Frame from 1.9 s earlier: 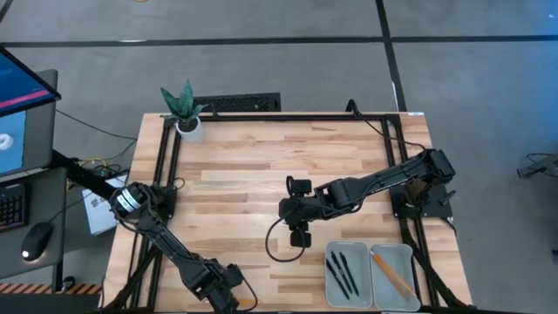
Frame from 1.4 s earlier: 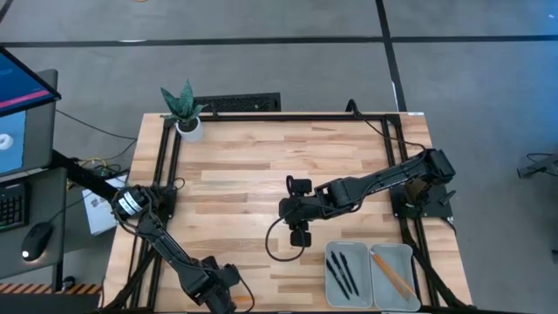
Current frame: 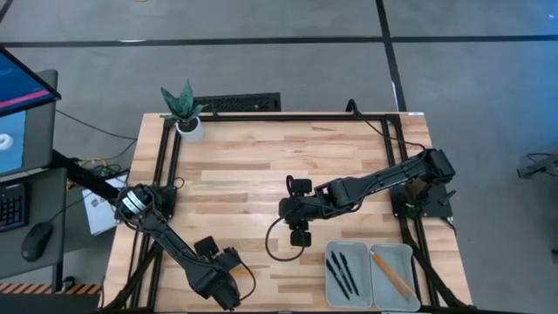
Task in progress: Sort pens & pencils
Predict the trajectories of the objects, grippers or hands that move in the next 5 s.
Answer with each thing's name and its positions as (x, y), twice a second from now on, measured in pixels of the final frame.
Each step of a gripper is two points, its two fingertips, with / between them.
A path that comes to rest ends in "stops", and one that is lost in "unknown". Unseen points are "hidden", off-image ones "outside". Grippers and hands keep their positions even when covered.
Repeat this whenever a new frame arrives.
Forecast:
robot's left gripper: (215, 254)/(222, 270) (222, 252)/(229, 269) (236, 246)/(241, 264) (235, 245)/(240, 263) (233, 243)/(240, 266) (224, 247)/(231, 270) (223, 255)/(226, 278) (224, 262)/(225, 284) (223, 265)/(223, 288) (224, 268)/(221, 289) (227, 268)/(225, 286)

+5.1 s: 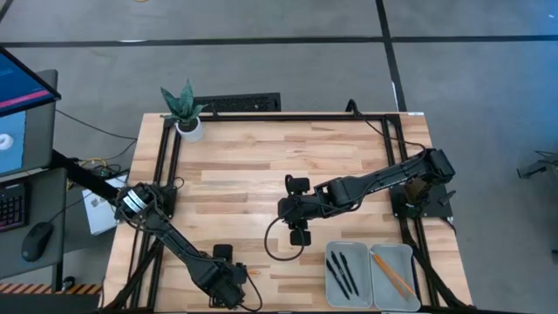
orange pencil: (233, 270) (233, 270) (233, 270) (233, 270) (233, 270) (233, 270) (233, 270) hidden hidden hidden (259, 210)
robot's left gripper: (227, 268)/(225, 285) (227, 270)/(225, 283) (228, 270)/(228, 279) (228, 271)/(228, 277) (228, 272)/(228, 276) (228, 275)/(228, 277) (228, 274)/(228, 275) (227, 273)/(227, 273) (226, 266)/(226, 267) (231, 249)/(231, 249) (242, 222)/(242, 223)
robot's right gripper: (283, 221)/(283, 211) (283, 221)/(283, 211) (283, 221)/(283, 211) (283, 221)/(283, 211) (283, 221)/(283, 211) (283, 221)/(283, 211) (283, 220)/(283, 210) (282, 218)/(282, 208) (284, 218)/(284, 208) (292, 218)/(292, 208) (303, 195)/(305, 186)

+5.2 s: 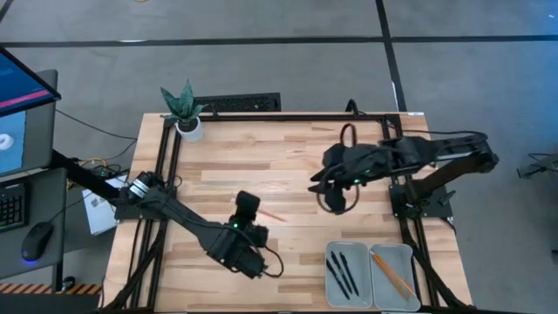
orange pencil: (259, 210) (271, 183) (281, 175) (288, 175) (289, 175) stops
robot's left gripper: (251, 209)/(251, 209) (265, 178)/(265, 178) (274, 172)/(274, 173) (285, 172)/(284, 172) (285, 173)/(285, 173) (285, 172)/(285, 172) (291, 171)/(290, 171) stops

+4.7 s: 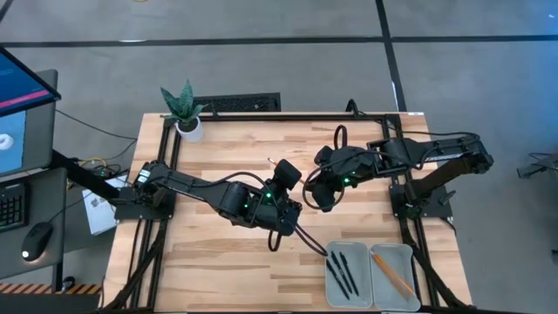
orange pencil: (293, 175) (293, 176) (293, 176) (293, 176) (297, 179) (312, 188) (347, 214) (374, 251) (383, 264) (397, 264) (399, 270)
robot's left gripper: (293, 171)/(292, 173) (293, 170)/(292, 172) (293, 167)/(292, 169) (294, 169)/(292, 172) (283, 166)/(278, 175) (261, 156)/(262, 169) (261, 166)/(262, 178) (273, 173)/(275, 184) (273, 173)/(275, 185) (275, 174)/(278, 186) (277, 174)/(283, 185)
robot's right gripper: (305, 189)/(306, 186) (306, 188)/(306, 187) (306, 188)/(306, 187) (306, 188)/(306, 187) (308, 189)/(308, 187) (323, 195)/(324, 193) (357, 224)/(358, 223) (384, 258)/(386, 257) (389, 284)/(391, 283) (407, 275)/(408, 273) (415, 279)/(416, 278)

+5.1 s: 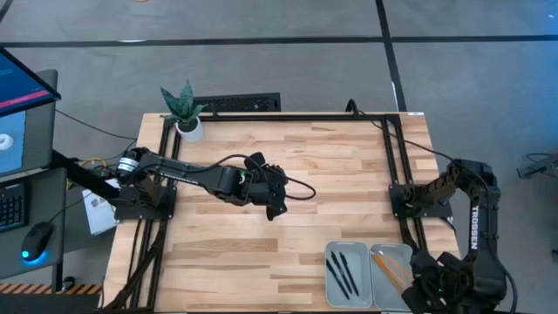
orange pencil: (398, 271) (393, 270) (391, 268) (390, 265) (388, 263) stops
grey plastic tray: (395, 277) (394, 276) (393, 273) (392, 269) (391, 265) stops
robot's right gripper: (414, 283)/(415, 281) (406, 285)/(407, 283) (401, 275)/(403, 274) (400, 270)/(402, 269) (396, 267)/(397, 265) (393, 267)/(395, 266) (392, 268)/(395, 265) (388, 270)/(396, 262) (389, 270)/(398, 264) (392, 269)/(399, 264) (392, 273)/(397, 269)

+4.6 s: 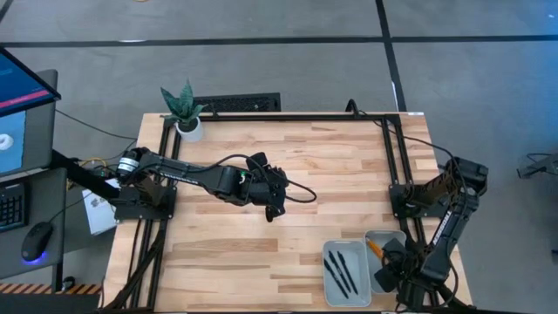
robot's left gripper: (278, 175)/(282, 186) (278, 175)/(282, 186) (278, 175)/(282, 187) (268, 167)/(272, 181) (242, 144)/(247, 159) (205, 100)/(214, 112) (186, 91)/(197, 101) (184, 112)/(194, 120) (187, 128)/(195, 136) (195, 140)/(202, 147) (197, 143)/(204, 150)
robot's right gripper: (394, 269)/(400, 264) (392, 274)/(396, 271) (377, 269)/(381, 267) (347, 220)/(349, 217) (312, 163)/(315, 159) (310, 113)/(314, 109) (337, 86)/(341, 83) (360, 98)/(363, 95) (368, 115)/(371, 112) (373, 126)/(375, 123) (371, 132)/(373, 129)

